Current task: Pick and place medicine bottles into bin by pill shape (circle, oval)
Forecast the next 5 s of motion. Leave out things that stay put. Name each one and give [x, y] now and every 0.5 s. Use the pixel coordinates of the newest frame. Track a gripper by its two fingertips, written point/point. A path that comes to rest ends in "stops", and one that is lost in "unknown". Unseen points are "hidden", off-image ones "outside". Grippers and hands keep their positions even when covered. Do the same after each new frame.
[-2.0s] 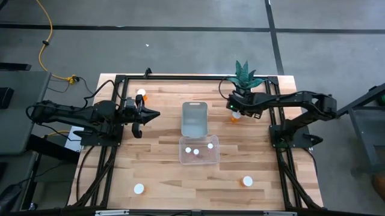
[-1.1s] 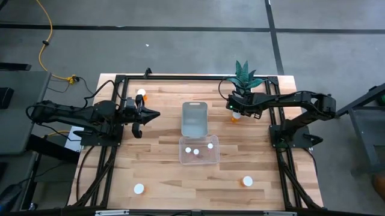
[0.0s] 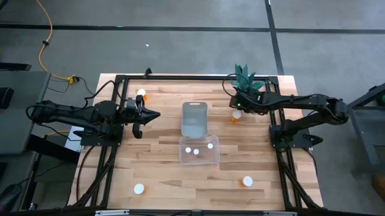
small pink bottle with white cap: hidden hidden [207, 137] hidden hidden hidden hidden [205, 151] stops
robot's left gripper: [160, 114]/[160, 114] [160, 114]/[160, 114] [160, 114]/[160, 114] [160, 114]/[160, 114] [160, 114]/[160, 114] [160, 114]/[160, 114] [160, 114]/[160, 114] [160, 114]/[160, 114] [160, 114]/[160, 114] [160, 114]/[160, 114] [154, 97]/[157, 102]
robot's right gripper: [240, 105]/[243, 106] [232, 102]/[236, 102] [214, 117]/[216, 116] [204, 149]/[204, 145] [202, 152]/[203, 148] [202, 153]/[203, 148] [203, 153]/[204, 146] [215, 131]/[217, 124] [219, 125]/[221, 119] [218, 124]/[219, 120] [218, 123]/[218, 123]

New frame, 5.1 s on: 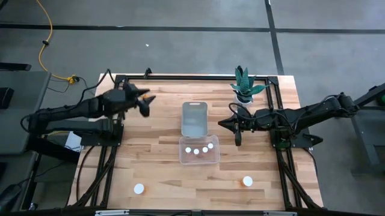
orange pill bottle with white cap: [143, 95] [143, 95] [143, 95] [143, 95] [143, 95] [151, 98] [173, 108] [195, 118] [200, 114] stops
robot's left gripper: [150, 90]/[156, 96] [135, 89]/[146, 90] [134, 89]/[146, 87] [136, 93]/[147, 91] [137, 94]/[146, 93] [144, 92]/[151, 92] [173, 102]/[177, 106] [195, 114]/[197, 121] [199, 110]/[202, 116] [199, 110]/[202, 116] [198, 112]/[202, 119]

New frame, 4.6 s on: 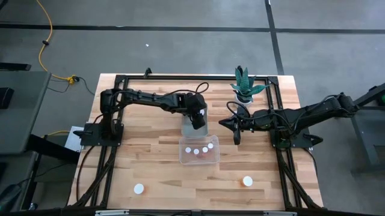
robot's left gripper: [199, 109]/[202, 116] [198, 112]/[202, 120] [199, 105]/[203, 115] [196, 96]/[199, 107] [163, 108]/[163, 110] [154, 111]/[154, 111] stops
robot's right gripper: [219, 122]/[219, 122] [219, 122]/[219, 122] [219, 122]/[219, 122] [219, 122]/[219, 122] [219, 122]/[219, 122] [218, 118]/[219, 117] [223, 126]/[228, 120] [234, 117]/[242, 116] [231, 115]/[240, 114] [231, 114]/[239, 113] [228, 115]/[237, 112]

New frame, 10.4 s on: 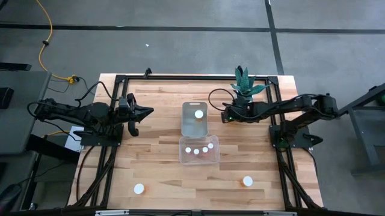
orange pill bottle with white cap: hidden hidden hidden hidden hidden hidden hidden [235, 116] [234, 117] [235, 136] [236, 149]
robot's right gripper: [230, 115]/[236, 114] [229, 116]/[236, 115] [229, 116]/[237, 114] [229, 114]/[237, 111] [231, 113]/[231, 113] [231, 114]/[231, 114] [232, 115]/[232, 115] [233, 111]/[233, 111] [234, 111]/[234, 111] [233, 113]/[233, 113] [234, 127]/[234, 127]

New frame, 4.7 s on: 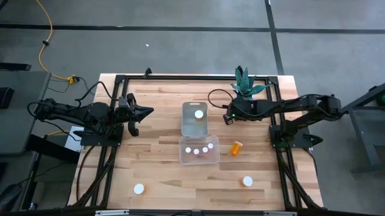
orange pill bottle with white cap: [236, 148] [236, 149] [236, 149] [236, 149] [236, 149] hidden hidden [200, 119] [198, 121] [197, 124] [196, 125]
robot's right gripper: [234, 113]/[234, 113] [235, 142]/[237, 141] [242, 149]/[251, 146] [237, 146]/[247, 149] [234, 148]/[243, 152] [235, 150]/[241, 152] [221, 138]/[227, 137] [200, 122]/[204, 118] [195, 126]/[199, 121] [195, 127]/[199, 122] [197, 130]/[203, 122]

